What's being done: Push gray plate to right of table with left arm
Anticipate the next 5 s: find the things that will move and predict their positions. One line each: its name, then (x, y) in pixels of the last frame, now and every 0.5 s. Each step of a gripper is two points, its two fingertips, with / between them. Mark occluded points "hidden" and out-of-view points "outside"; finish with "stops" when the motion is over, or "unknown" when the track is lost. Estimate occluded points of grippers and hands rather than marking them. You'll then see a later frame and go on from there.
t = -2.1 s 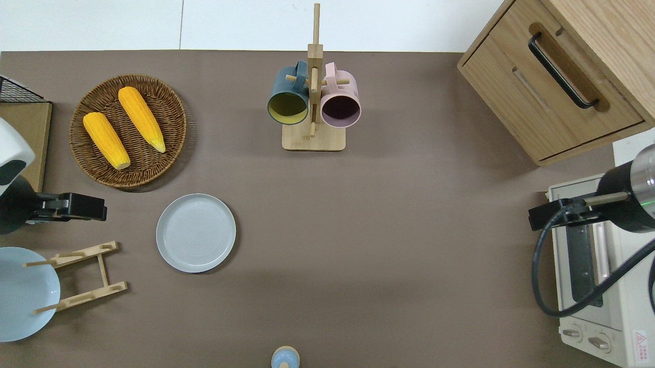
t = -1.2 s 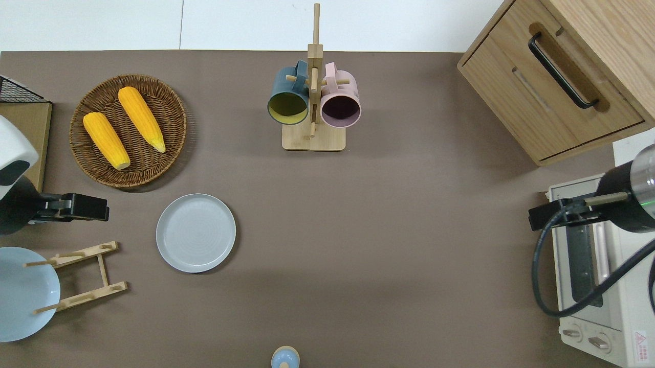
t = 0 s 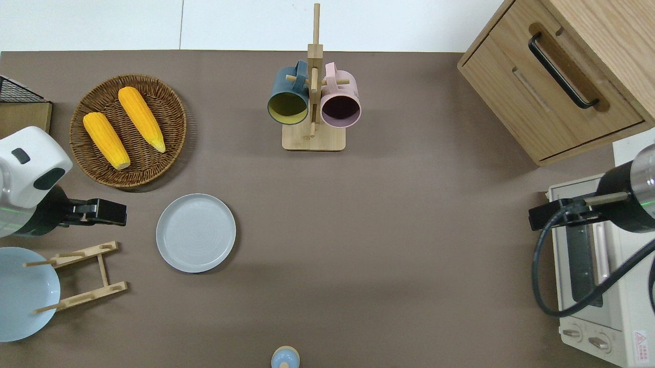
robot's left gripper: (122, 220)/(69, 222) (138, 221)/(90, 223) (153, 225)/(108, 227) (163, 230)/(121, 232) (170, 235)/(130, 237) (177, 242)/(139, 244) (180, 242)/(143, 244) (181, 241)/(144, 243) (175, 240)/(152, 242) (164, 240)/(163, 240) (163, 239)/(163, 239)

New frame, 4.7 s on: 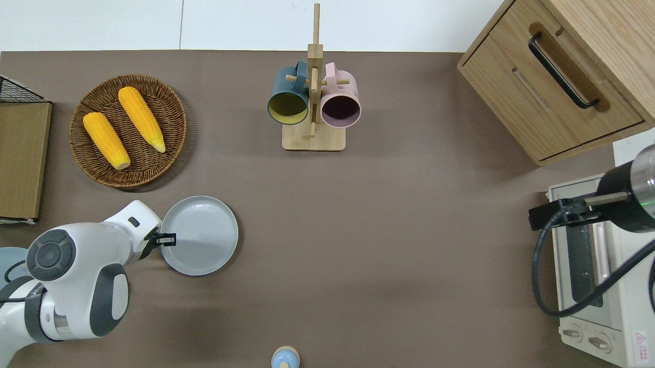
gray plate: (200, 235) (204, 235) (212, 235) (232, 236) (254, 235) (281, 237) (306, 238) (331, 239) (357, 243) (381, 248) (397, 249)
robot's left gripper: (164, 239)/(163, 240) (164, 239)/(163, 239) (176, 239)/(176, 239) (195, 240)/(195, 240) (217, 240)/(217, 240) (242, 243)/(242, 243) (270, 245)/(270, 245) (300, 248)/(299, 248) (323, 252)/(322, 252) (346, 259)/(346, 259) (362, 259)/(362, 259)

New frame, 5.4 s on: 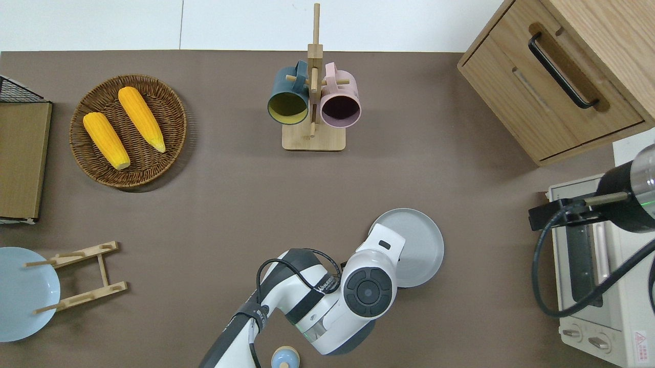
robot's left gripper: (369, 258)/(369, 258) (381, 254)/(359, 260) (387, 253)/(353, 262) (380, 249)/(345, 257) (353, 237)/(316, 245) (309, 230)/(268, 235) (266, 226)/(223, 229) (233, 224)/(188, 226) (181, 221)/(134, 223) (129, 225)/(76, 224) (98, 226)/(42, 223)

